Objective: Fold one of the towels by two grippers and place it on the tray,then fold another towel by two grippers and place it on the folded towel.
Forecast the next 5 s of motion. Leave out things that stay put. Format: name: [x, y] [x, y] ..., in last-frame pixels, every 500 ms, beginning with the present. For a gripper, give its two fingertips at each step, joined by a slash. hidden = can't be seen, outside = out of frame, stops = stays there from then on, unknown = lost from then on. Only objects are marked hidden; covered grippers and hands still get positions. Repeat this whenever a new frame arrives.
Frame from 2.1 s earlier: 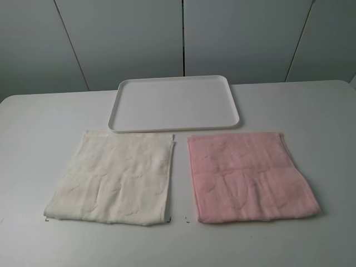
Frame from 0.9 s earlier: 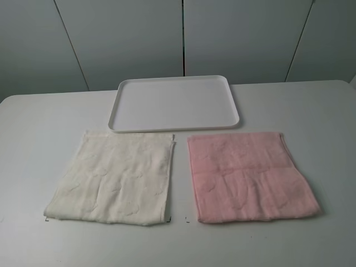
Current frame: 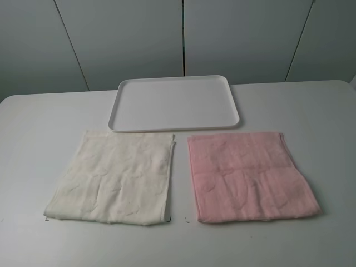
left gripper: outside outside [140, 145]/[135, 151] [191, 183]/[192, 202] [205, 208]/[209, 233] [207, 213]/[211, 237] [207, 213]/[211, 237] [207, 213]/[211, 237] [207, 213]/[211, 237] [207, 213]/[211, 237] [208, 215]/[211, 231]
right gripper: outside outside outside outside outside outside [341, 168]/[347, 222] [318, 188]/[334, 241] [307, 199]/[326, 249] [313, 203]/[320, 246] [305, 206]/[307, 216]

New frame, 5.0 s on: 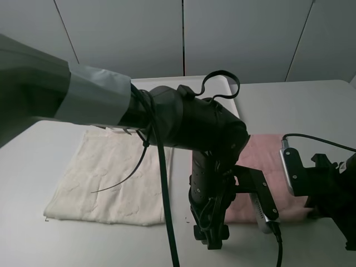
pink towel: [250, 179] [250, 178] [249, 175] [249, 172] [247, 156] [246, 151] stops
left gripper: [207, 214]/[211, 233] [208, 214]/[210, 219] [206, 206]/[208, 210] [205, 197]/[206, 201] [201, 155]/[203, 159] [206, 138]/[206, 142] [215, 128]/[210, 134] [208, 142]/[177, 133] [200, 149]/[170, 138] [196, 158]/[168, 147] [196, 159]/[168, 147]
right gripper: [305, 206]/[308, 216] [305, 205]/[306, 211] [305, 200]/[306, 205] [304, 194]/[305, 198] [294, 162]/[298, 167] [282, 146]/[289, 151] [269, 137]/[279, 140] [285, 152]/[328, 154] [281, 142]/[324, 144] [277, 145]/[318, 147] [273, 155]/[312, 158]

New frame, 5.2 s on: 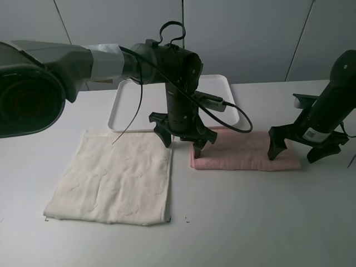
pink towel: [244, 150] [242, 151] [242, 151] [239, 151] [230, 151] [220, 151] [215, 151] [214, 149] stops
left gripper: [196, 159]/[168, 147] [196, 159]/[168, 147] [196, 159]/[168, 147] [196, 159]/[168, 147] [196, 158]/[168, 148] [196, 158]/[168, 148] [195, 144]/[166, 136] [194, 119]/[164, 113] [192, 117]/[162, 112] [190, 117]/[160, 111] [187, 119]/[158, 111]
right gripper: [271, 160]/[310, 163] [277, 160]/[291, 161] [279, 159]/[282, 158] [269, 147]/[272, 146] [248, 149]/[250, 150] [227, 152]/[229, 155] [211, 143]/[217, 152] [199, 124]/[214, 145] [210, 131]/[228, 149] [221, 139]/[241, 154] [225, 146]/[230, 151]

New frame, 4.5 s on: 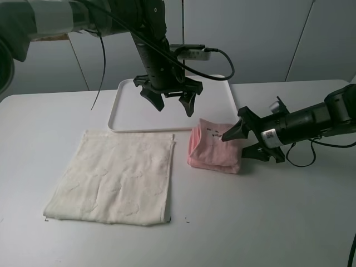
pink towel: [215, 148] [212, 148] [213, 151] [209, 115] [179, 87] [162, 77] [175, 93] [178, 97] [179, 97] [179, 97] hidden
left gripper: [190, 117]/[160, 111] [186, 119]/[158, 111] [158, 133]/[149, 136] [131, 154]/[127, 161] [127, 159]/[122, 166] [128, 158]/[123, 165] [128, 156]/[124, 163] [102, 166]/[96, 179] [66, 179]/[59, 200] [39, 190]/[30, 217] [43, 195]/[36, 219]
right gripper: [222, 139]/[242, 154] [225, 146]/[229, 151] [226, 149]/[227, 152] [218, 107]/[220, 110] [187, 76]/[188, 80] [171, 64]/[179, 66] [191, 74]/[216, 72] [196, 105]/[218, 110] [197, 143]/[209, 157] [194, 176]/[199, 197] [180, 188]/[183, 211]

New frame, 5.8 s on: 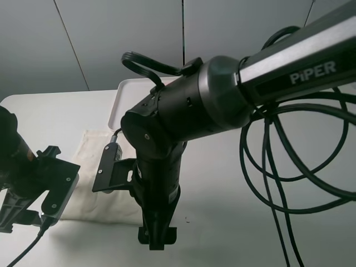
cream towel: [116, 179] [116, 179] [116, 179] [116, 179] [117, 178] [118, 177] [117, 179] [119, 181] [126, 172] [126, 162] [131, 163]
left gripper: [49, 202]/[44, 224] [50, 209]/[41, 233] [51, 210]/[42, 234] [51, 210]/[42, 234] [54, 208]/[48, 225] [59, 205]/[57, 209] [59, 205]/[57, 209] [62, 198]/[60, 202] [71, 169]/[69, 173] [69, 149]/[68, 153] [72, 147]/[55, 160]
right gripper: [156, 207]/[157, 234] [155, 206]/[156, 233] [154, 208]/[154, 235] [156, 214]/[156, 241] [154, 213]/[154, 228] [152, 212]/[152, 217] [150, 211]/[149, 216] [146, 204]/[145, 208] [153, 185]/[153, 190] [165, 158]/[167, 162] [150, 160]/[183, 144]

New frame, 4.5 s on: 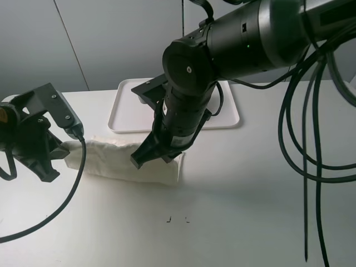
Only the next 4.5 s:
left gripper: [69, 149]/[68, 152] [71, 147]/[55, 160] [71, 149]/[47, 154] [81, 166]/[49, 161] [84, 173]/[53, 168] stops
right gripper: [165, 157]/[167, 161] [149, 160]/[183, 144] [149, 161]/[191, 146] [154, 163]/[195, 149] [155, 163]/[195, 149] [158, 169]/[198, 155] [164, 173]/[201, 167] [165, 172]/[189, 170] [167, 171]/[180, 169] [159, 160]/[164, 157]

